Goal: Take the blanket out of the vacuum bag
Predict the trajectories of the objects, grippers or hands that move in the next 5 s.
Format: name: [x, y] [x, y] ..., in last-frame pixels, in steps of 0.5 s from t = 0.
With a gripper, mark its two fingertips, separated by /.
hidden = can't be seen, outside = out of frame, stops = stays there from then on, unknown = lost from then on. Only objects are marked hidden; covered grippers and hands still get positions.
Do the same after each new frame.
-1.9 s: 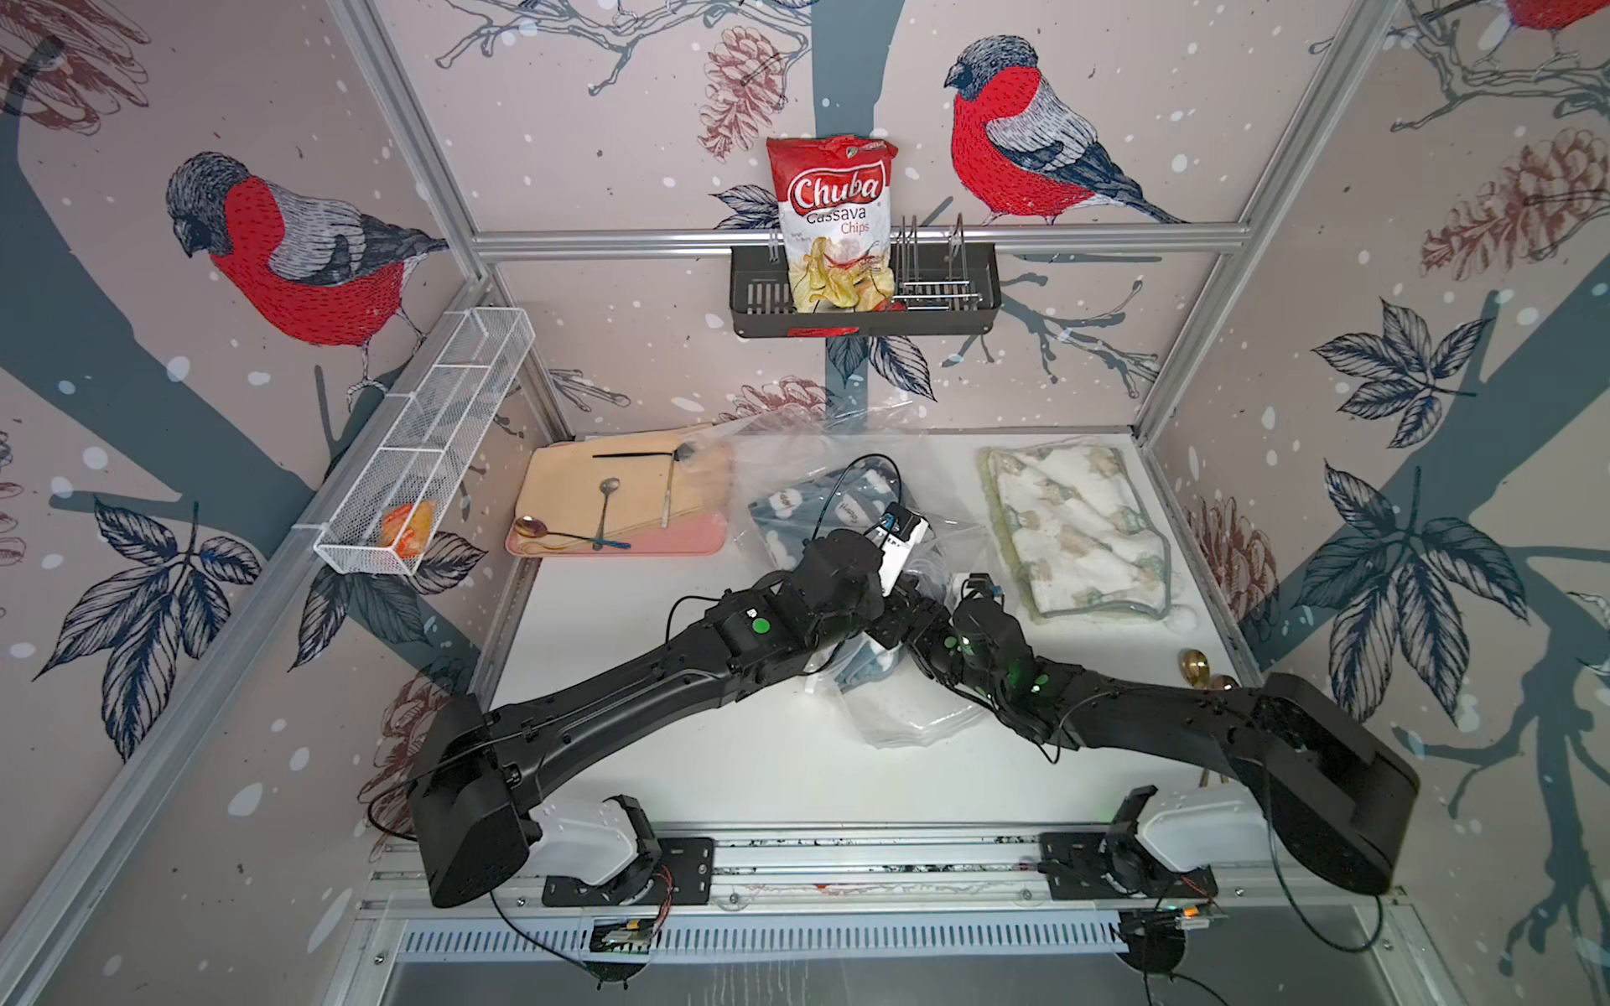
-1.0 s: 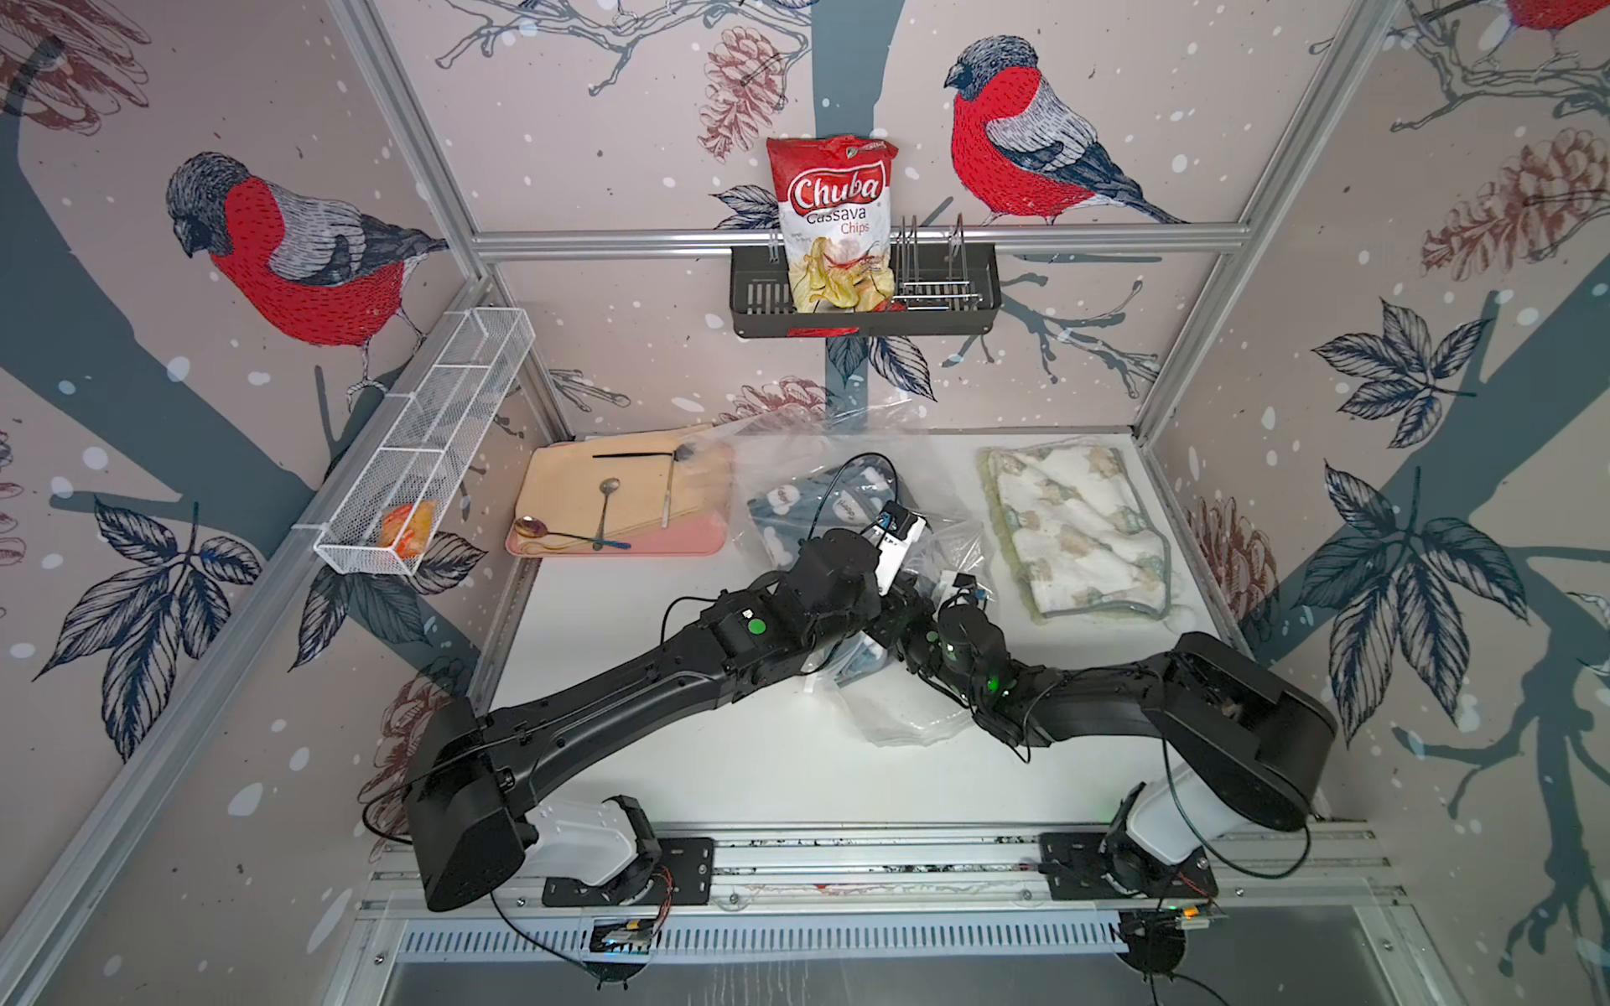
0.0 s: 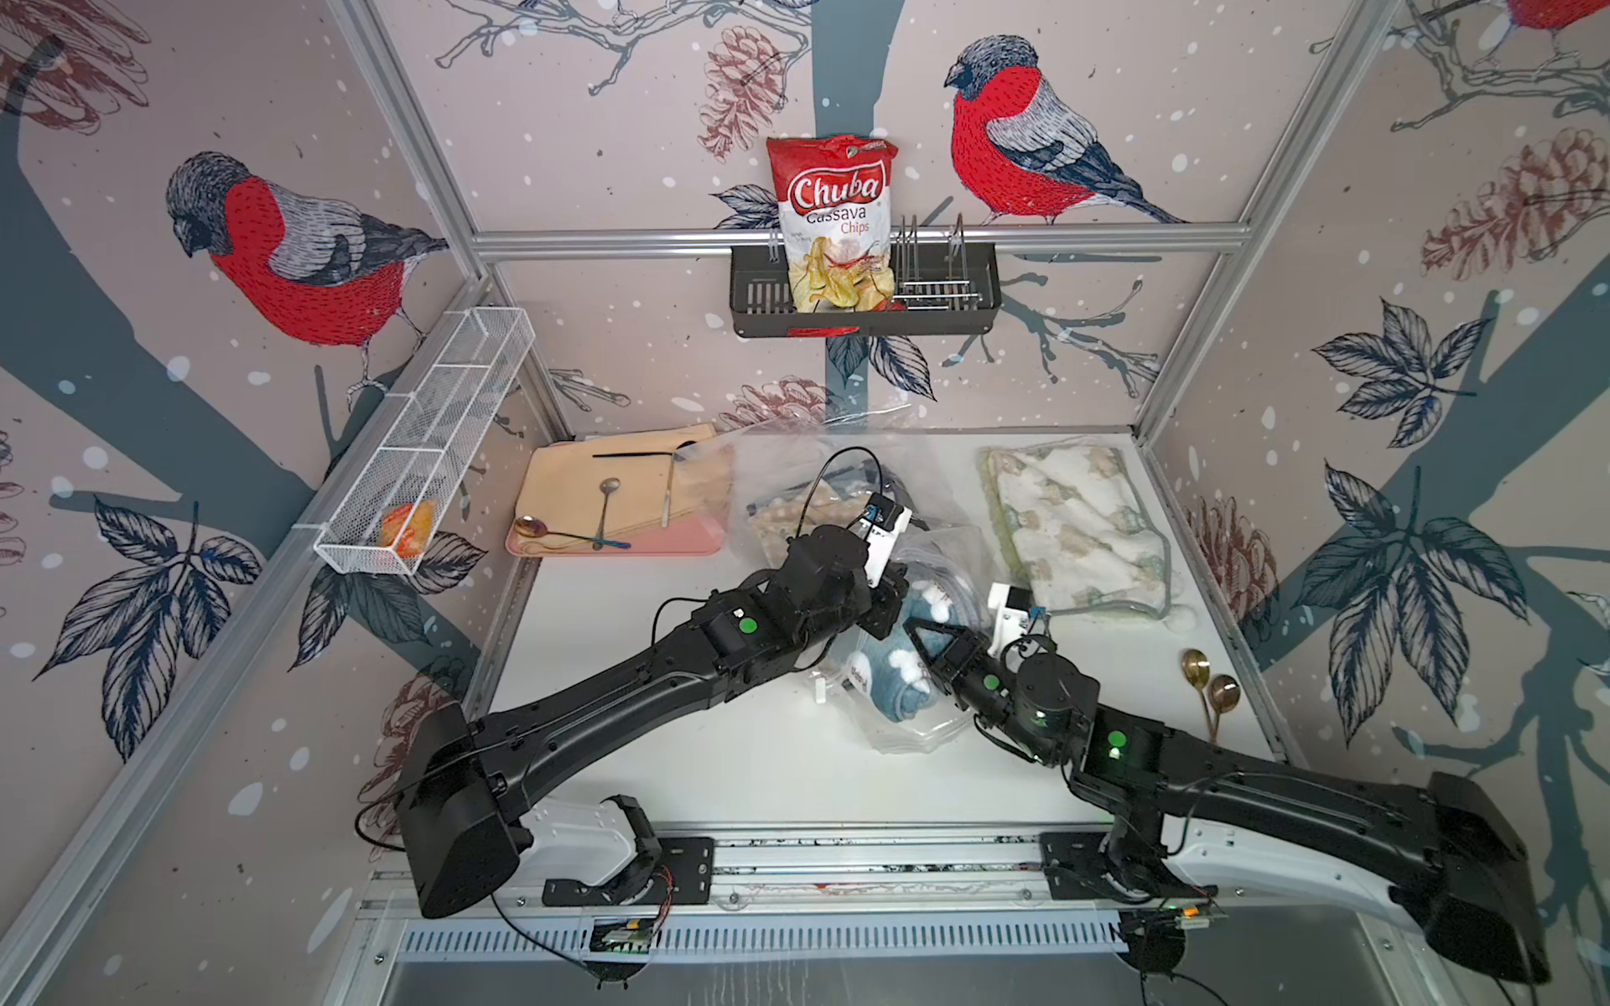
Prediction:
blue blanket with white bears: [890, 629] [969, 611] [1039, 548] [1110, 485] [1133, 487] [1103, 424] [1097, 500] [1095, 490] [1077, 483] [1069, 544] [1069, 551]
robot's left gripper: [903, 568]/[905, 569] [890, 557]/[891, 558] [884, 555]/[885, 555] [879, 553]/[880, 554] [878, 554]/[879, 554] stops
robot's right gripper: [907, 622]/[907, 624] [973, 578]/[974, 579] [1039, 451]/[1040, 452] [1163, 346]/[1165, 349] [1170, 434]/[1171, 436] [1116, 379]/[1118, 381] [1119, 546]/[1120, 549] [1138, 461]/[1138, 465] [1099, 490]/[1101, 493] [1093, 580]/[1107, 610] [1128, 592]/[1153, 631]

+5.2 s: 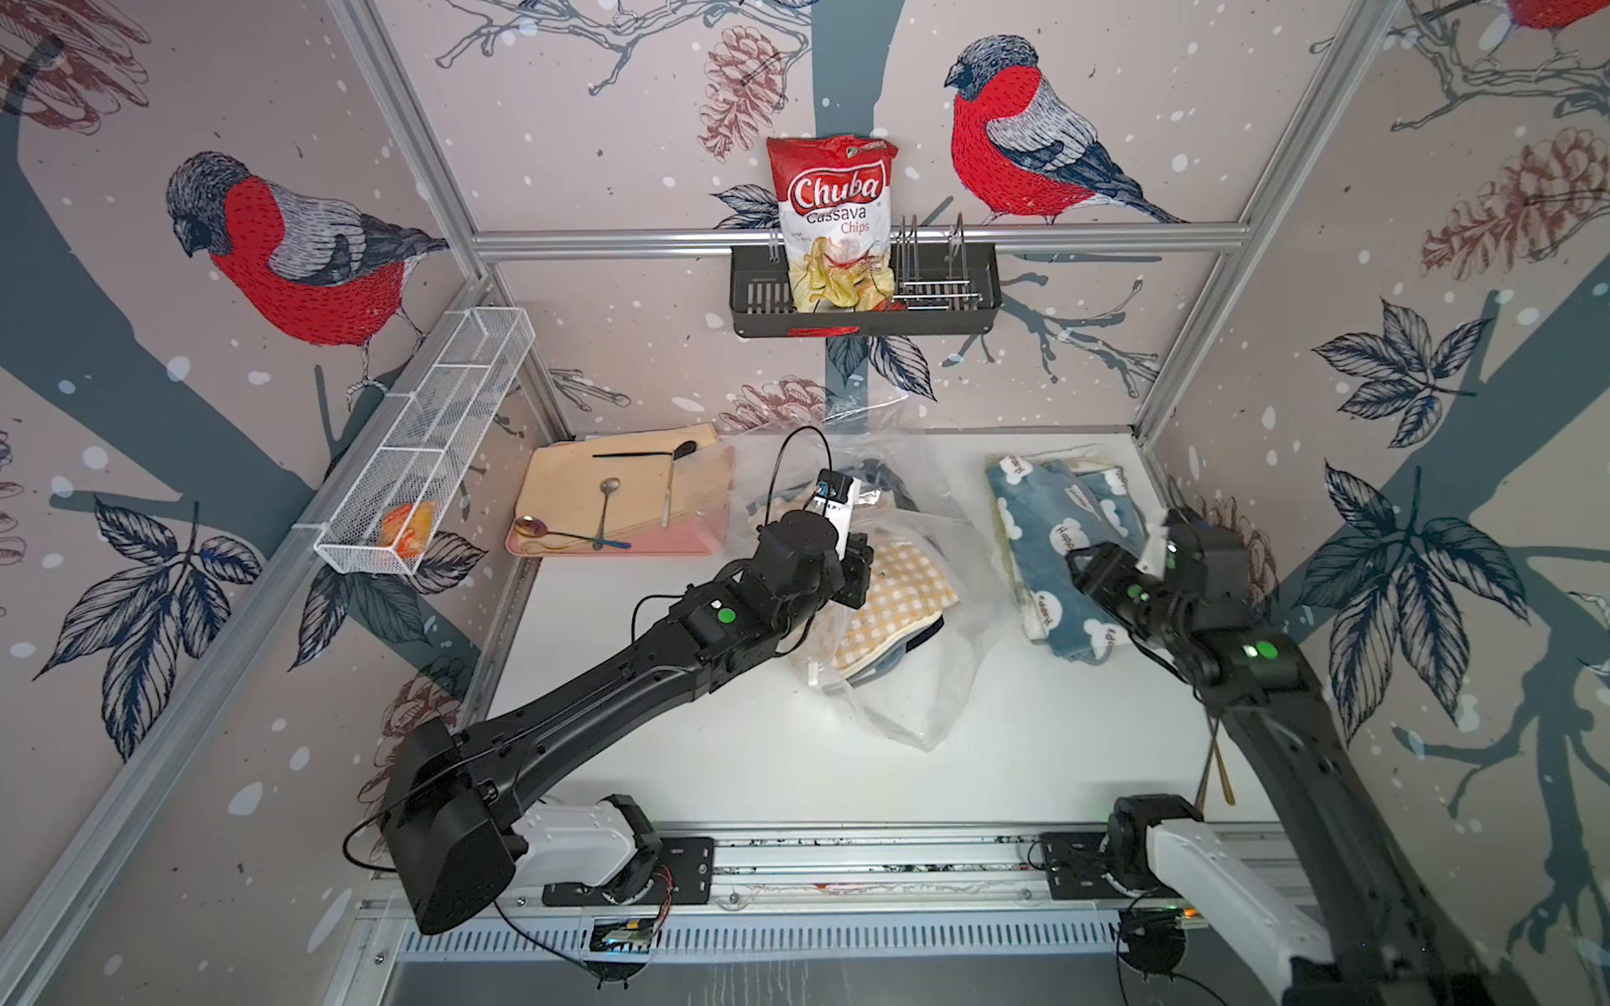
robot's right gripper: [1070, 556]/[1096, 579] [991, 473]/[1034, 480] [1026, 491]/[1035, 492] [1057, 452]/[1058, 452] [1009, 454]/[1046, 469] [1104, 477]/[1119, 487] [1074, 486]/[1107, 505] [1058, 503]/[1089, 516] [1092, 487]/[1093, 487] [1131, 491]/[1132, 492] [1086, 475]/[1121, 494]

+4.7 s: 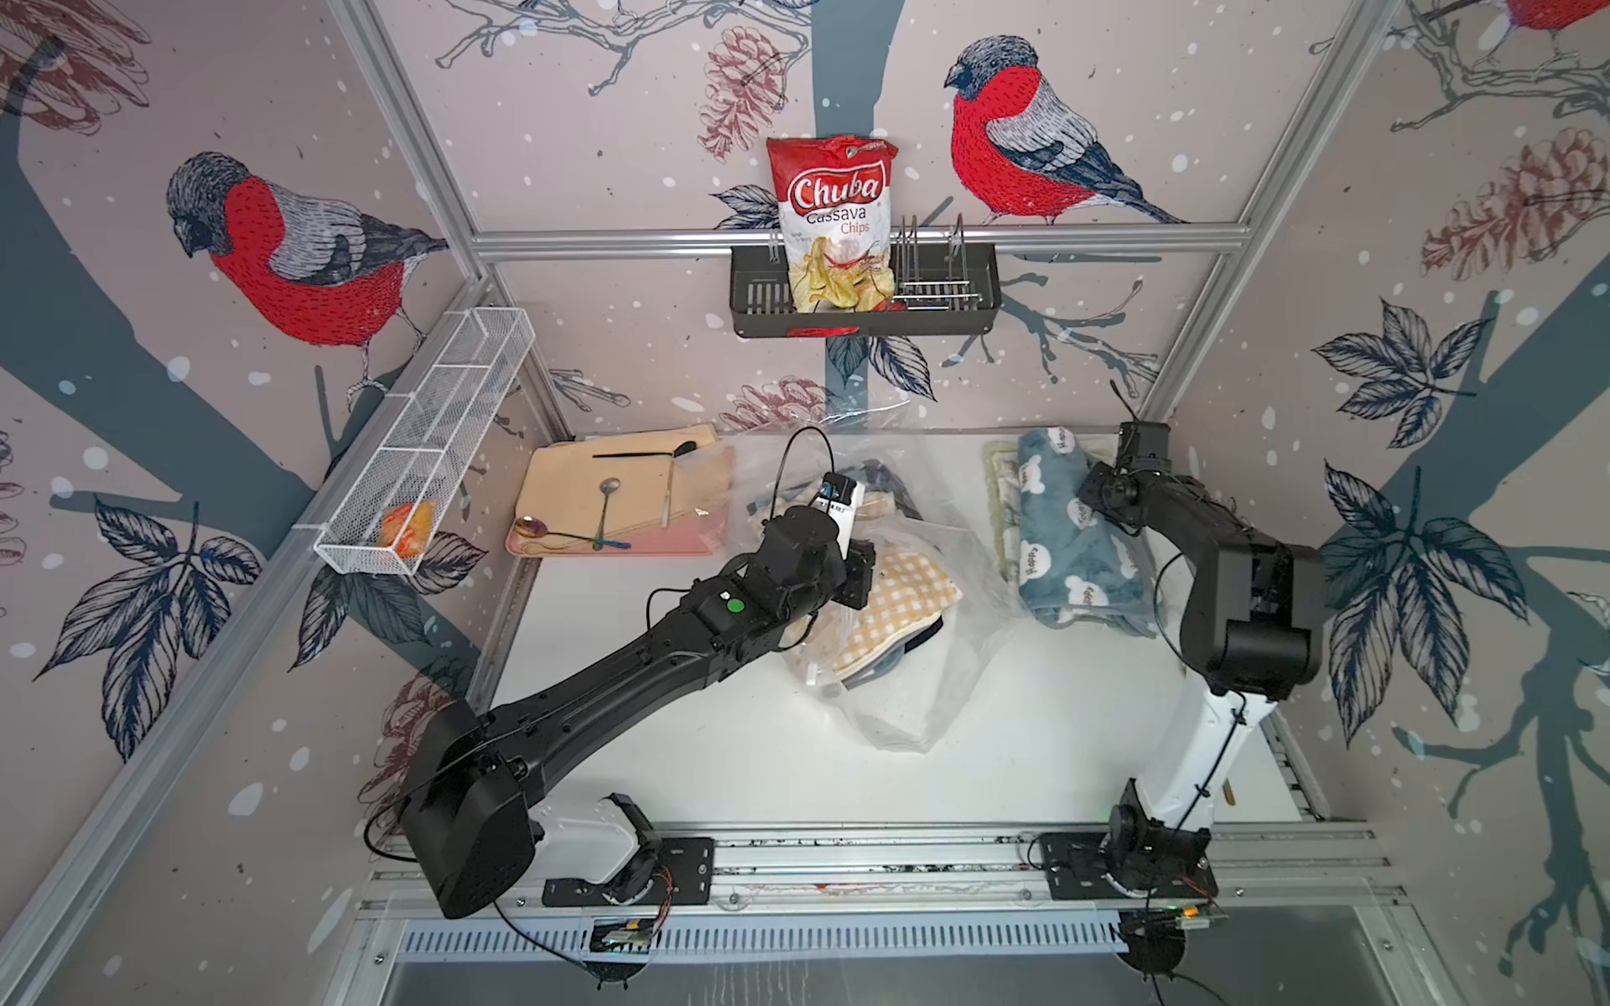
robot's left gripper: [870, 547]/[871, 547] [869, 545]/[870, 545] [869, 543]/[870, 544] [872, 543]/[874, 543] [878, 586]/[887, 592] [873, 618]/[875, 620] [882, 607]/[883, 608] [868, 589]/[870, 590] [872, 597]/[874, 598] [872, 595]/[873, 596] [881, 605]/[883, 606]
robot's right gripper: [1098, 492]/[1106, 497] [1078, 450]/[1116, 469] [1027, 480]/[1054, 493] [1026, 446]/[1060, 464] [960, 602]/[970, 603] [898, 719]/[908, 715] [929, 675]/[939, 676] [943, 630]/[956, 634] [933, 649]/[948, 657] stops

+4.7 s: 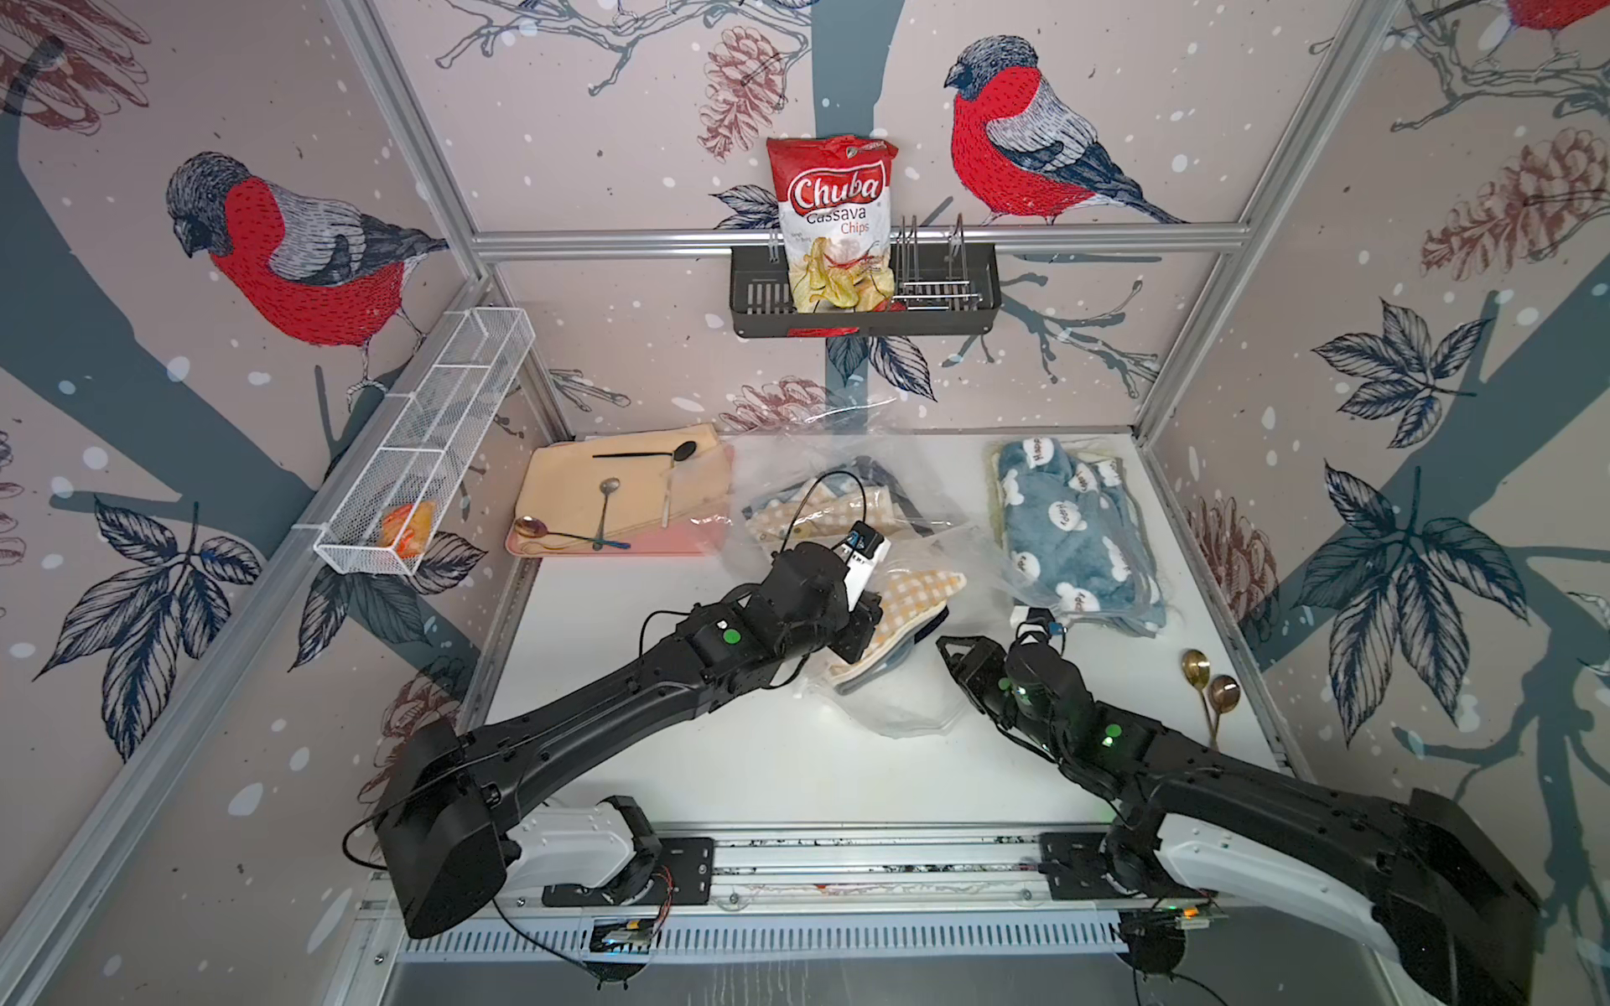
robot's right gripper: [939, 641]/[951, 656] [928, 630]/[940, 647] [912, 622]/[922, 639] [908, 623]/[918, 639] [904, 622]/[915, 639] [902, 621]/[914, 640] [898, 630]/[905, 642] [890, 619]/[897, 633] [881, 618]/[889, 632] [880, 592]/[883, 598] [883, 607]/[891, 622]

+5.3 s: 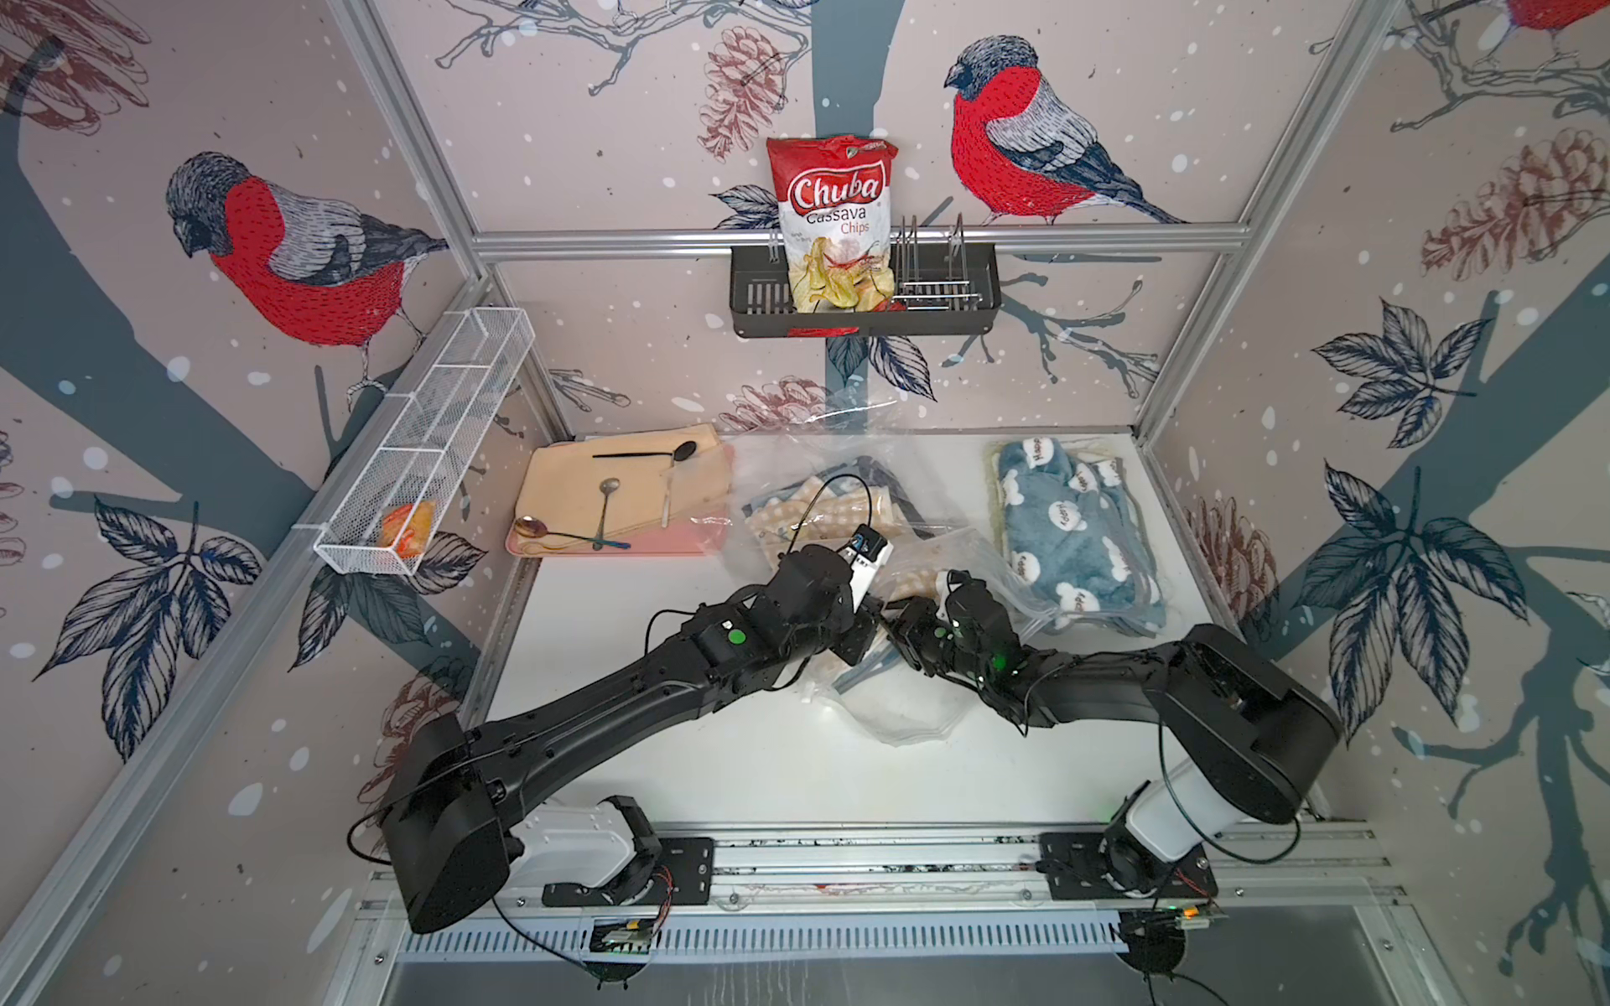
orange checkered blanket: [850, 568] [850, 566] [850, 566] [851, 567] [856, 573] [860, 578] [904, 576] [948, 573] [995, 568] [1054, 552] [1113, 536]
robot's right gripper: [873, 609]/[883, 626] [864, 584]/[866, 589] [870, 595]/[878, 610] [866, 586]/[869, 594] [865, 577]/[866, 579] [873, 569]/[873, 570] [900, 608]/[900, 609] [955, 594]/[955, 594] [1021, 451]/[1021, 452] [1152, 336]/[1152, 337] [1163, 433]/[1163, 434]

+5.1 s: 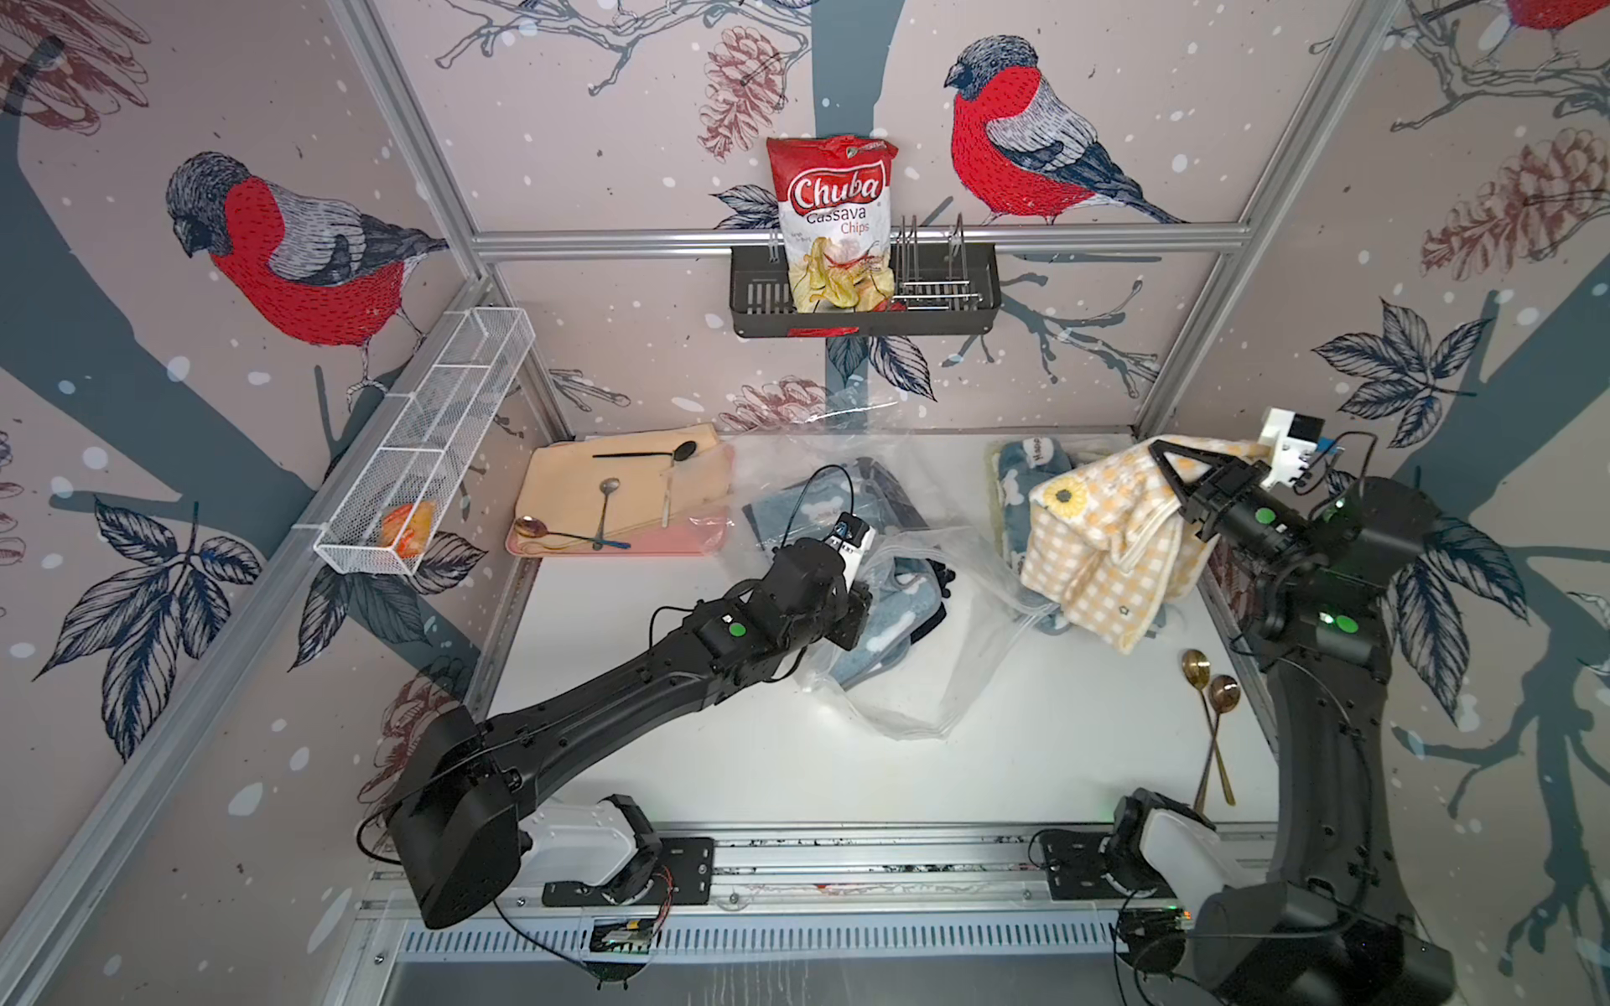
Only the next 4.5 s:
orange checkered blanket: [1124, 533] [1103, 520] [1088, 516] [1079, 513] stops
robot's right gripper: [1155, 444]/[1155, 445] [1153, 366]/[1153, 367] [1089, 538]/[1089, 539] [1127, 529]/[1138, 565] [1064, 538]/[1084, 557] [1038, 536]/[1082, 544] [1051, 561]/[1087, 564] [1061, 521]/[1062, 521] [1014, 571]/[1022, 573] [998, 543]/[1027, 556]

